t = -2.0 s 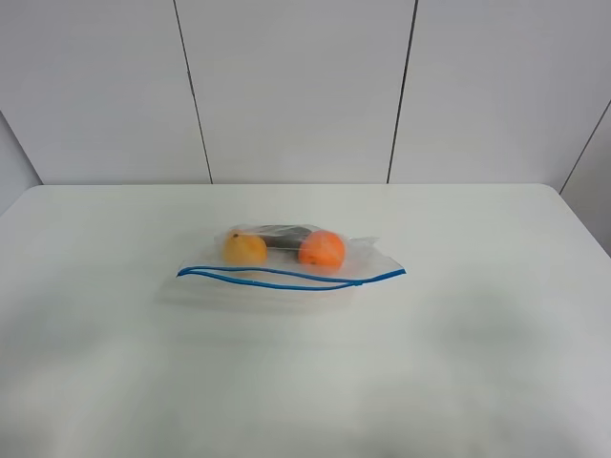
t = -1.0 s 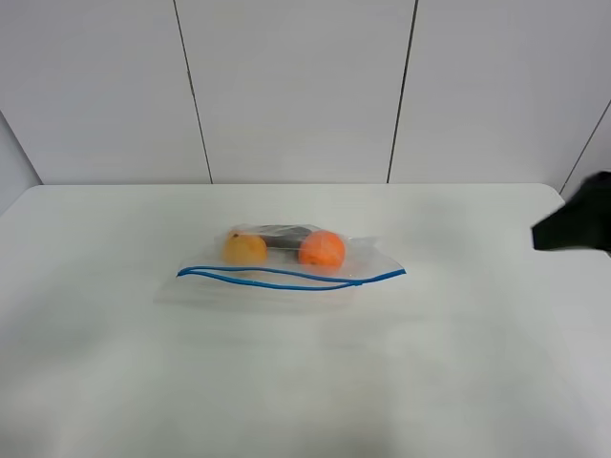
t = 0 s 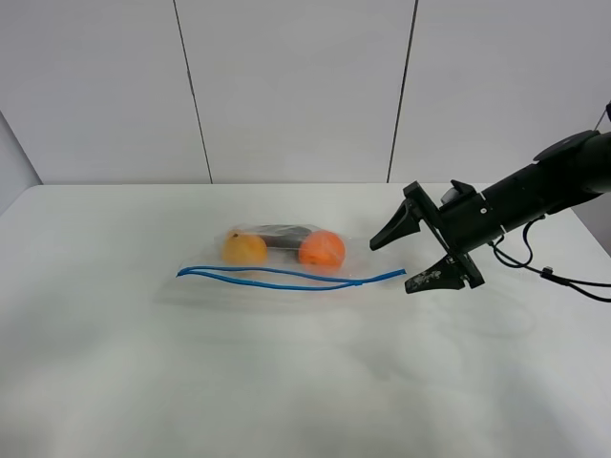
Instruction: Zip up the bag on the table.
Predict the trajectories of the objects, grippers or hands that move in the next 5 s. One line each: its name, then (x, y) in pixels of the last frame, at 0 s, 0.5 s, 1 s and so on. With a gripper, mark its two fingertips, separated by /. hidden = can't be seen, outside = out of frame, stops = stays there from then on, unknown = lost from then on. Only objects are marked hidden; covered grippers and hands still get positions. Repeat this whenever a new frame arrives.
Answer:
clear zip bag with blue zipper containing fruit: (289, 259) (289, 259) (289, 257) (289, 256) (289, 257) (276, 249) stops
right gripper: (371, 248)/(407, 290) (372, 262)/(388, 285) (378, 269)/(384, 280) (378, 268)/(384, 279) (379, 269)/(383, 277) (363, 245)/(366, 254) (360, 245)/(364, 253) (359, 245)/(363, 254) stops

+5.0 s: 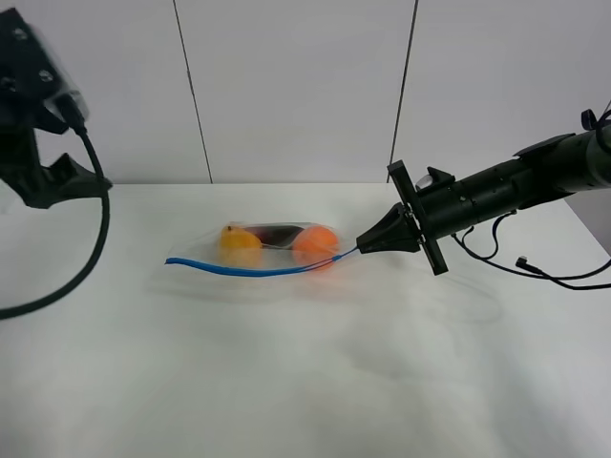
left gripper: (111, 185)/(78, 120) (276, 226)/(251, 172) (354, 274)/(336, 226) (362, 282)/(348, 238) (354, 260)/(341, 235) (351, 256)/(343, 239) (349, 253)/(344, 244) (351, 255)/(345, 241) (349, 256)/(344, 246) (345, 250)/(342, 245) (317, 245)/(316, 243)

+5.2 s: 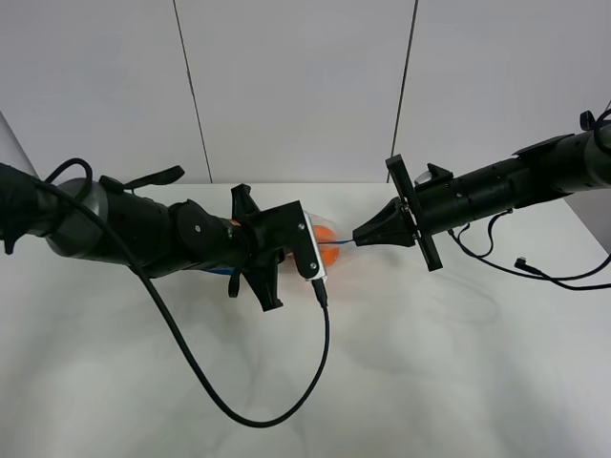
clear zip bag with blue zipper containing fruit: (271, 245) (276, 238) (277, 235) (278, 234) stops
left gripper: (298, 244)/(298, 241) (254, 232)/(254, 229) (217, 227)/(217, 224) (196, 233)/(191, 221) (181, 249)/(181, 235) (161, 269)/(183, 266) (97, 281)/(155, 277) (50, 267)/(120, 265) outside outside outside

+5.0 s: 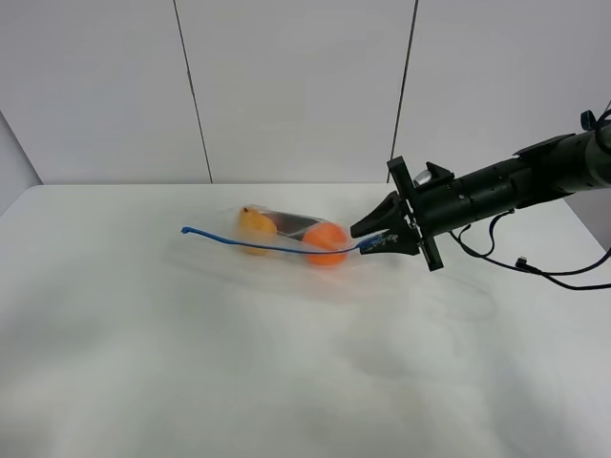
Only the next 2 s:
right gripper: (351, 234)/(360, 251) (403, 226)/(438, 235) (451, 217)/(512, 218) (497, 235)/(574, 235) (561, 332)/(606, 362)

